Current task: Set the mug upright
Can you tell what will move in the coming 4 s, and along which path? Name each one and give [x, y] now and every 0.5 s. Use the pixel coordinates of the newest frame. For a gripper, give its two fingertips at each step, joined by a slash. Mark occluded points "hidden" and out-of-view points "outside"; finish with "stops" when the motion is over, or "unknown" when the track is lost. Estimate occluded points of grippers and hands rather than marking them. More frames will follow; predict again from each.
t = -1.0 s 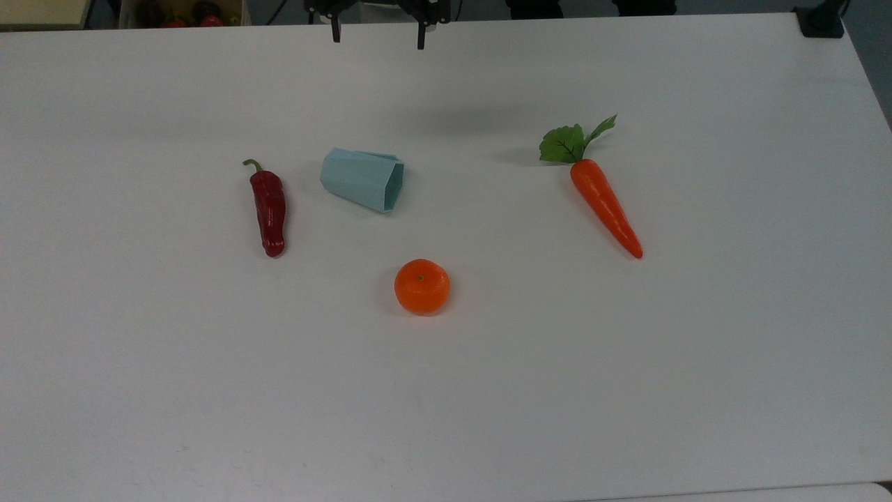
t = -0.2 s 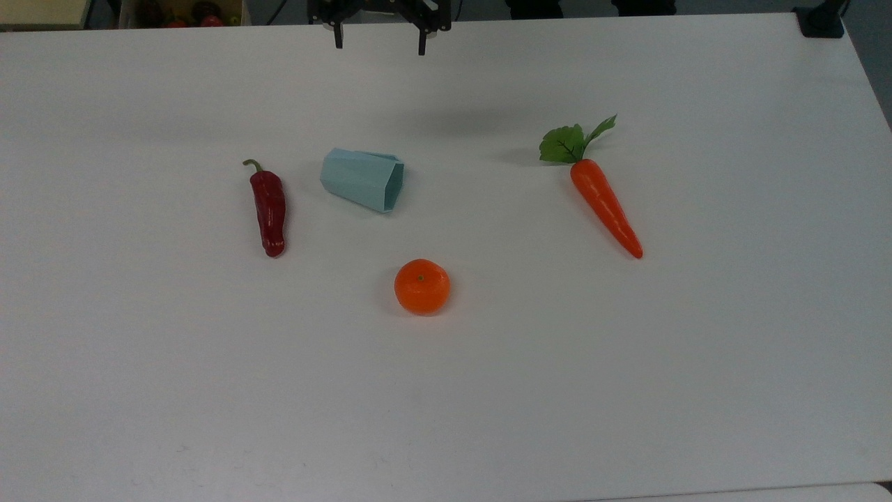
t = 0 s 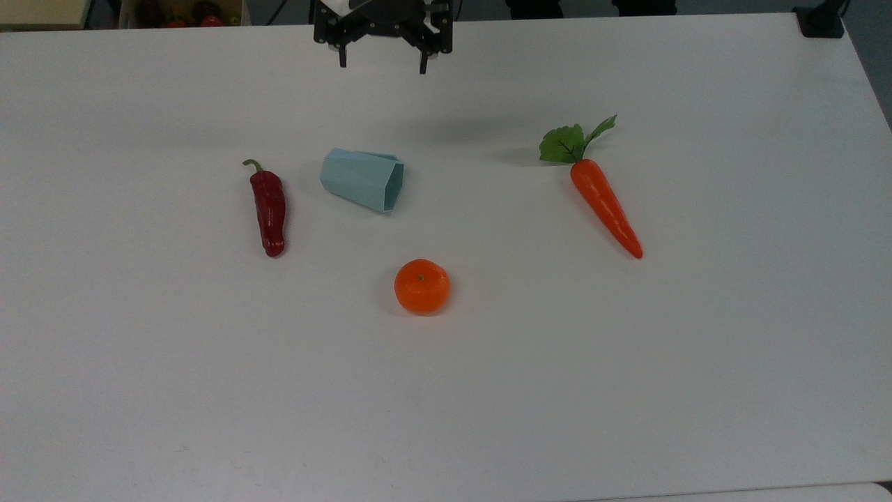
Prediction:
light blue faceted mug: [362, 180] [362, 180] [362, 179] [358, 174] [367, 150] [386, 144] [447, 159] [458, 166] [457, 167]
gripper: [348, 60]/[419, 68] [369, 124]/[429, 140] [370, 157]/[415, 179] [346, 148]/[378, 166] [346, 139]/[351, 141] [367, 140]/[373, 143] [439, 168]/[445, 167] [424, 170]/[438, 163] [376, 147]/[438, 138]

